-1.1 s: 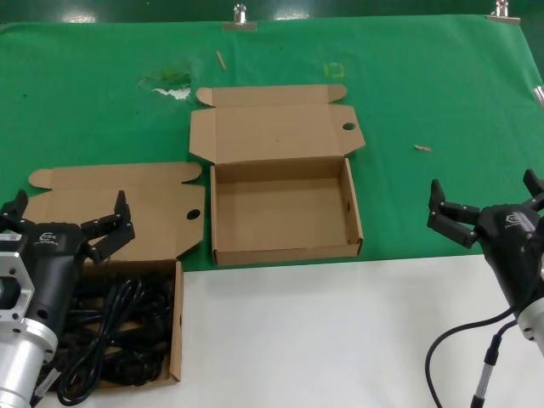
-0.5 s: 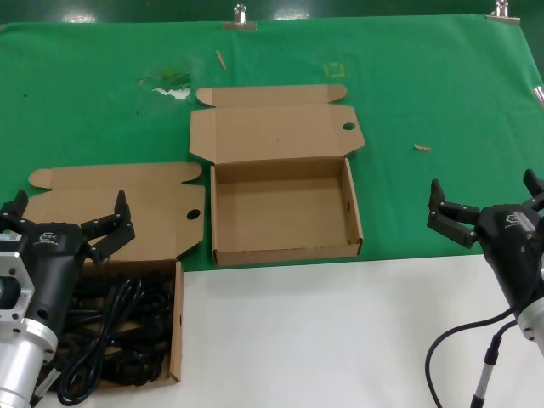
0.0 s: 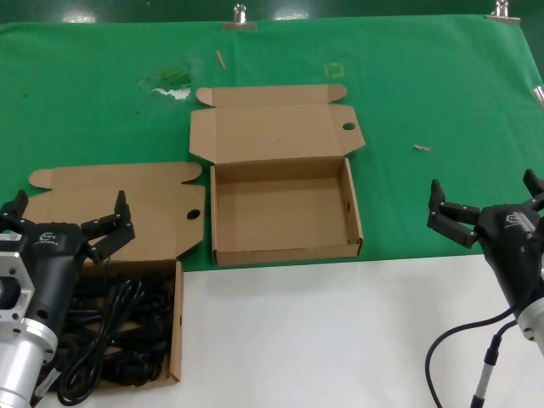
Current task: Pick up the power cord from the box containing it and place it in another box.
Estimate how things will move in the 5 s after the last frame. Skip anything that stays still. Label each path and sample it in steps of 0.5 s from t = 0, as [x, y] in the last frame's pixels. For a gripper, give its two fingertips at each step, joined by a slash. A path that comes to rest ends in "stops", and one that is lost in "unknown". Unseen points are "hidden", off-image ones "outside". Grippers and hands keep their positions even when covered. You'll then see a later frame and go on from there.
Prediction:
bundled black power cord: [101, 341] [101, 341] [101, 341] [101, 341] [101, 341] [101, 341] [100, 340] [96, 338] [99, 328] [111, 279] [167, 222]
left gripper: [22, 191]/[122, 192] [48, 153]/[155, 168] [51, 211]/[151, 229] [54, 269]/[147, 291] [56, 327]/[144, 352] [62, 334]/[135, 353] [70, 340]/[123, 353] [83, 341]/[106, 348] [89, 330]/[105, 335] [102, 273]/[120, 279] [160, 210]/[177, 216]

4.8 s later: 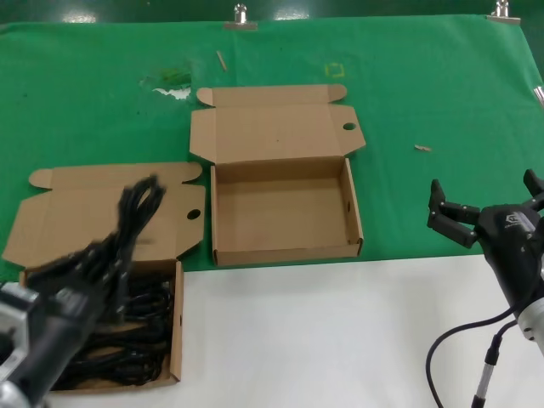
bundled black power cord: [118, 250] [240, 179] [288, 183] [281, 186] [279, 209] [283, 213] stops
left gripper: [110, 239]/[128, 245] [235, 167]/[251, 173] [283, 174]/[298, 181] [276, 178]/[291, 184] [269, 180]/[296, 192] [263, 139]/[312, 163] [185, 23]/[281, 50] [154, 44]/[254, 68] [123, 65]/[227, 86] [91, 97]/[195, 112] [60, 134]/[161, 142]

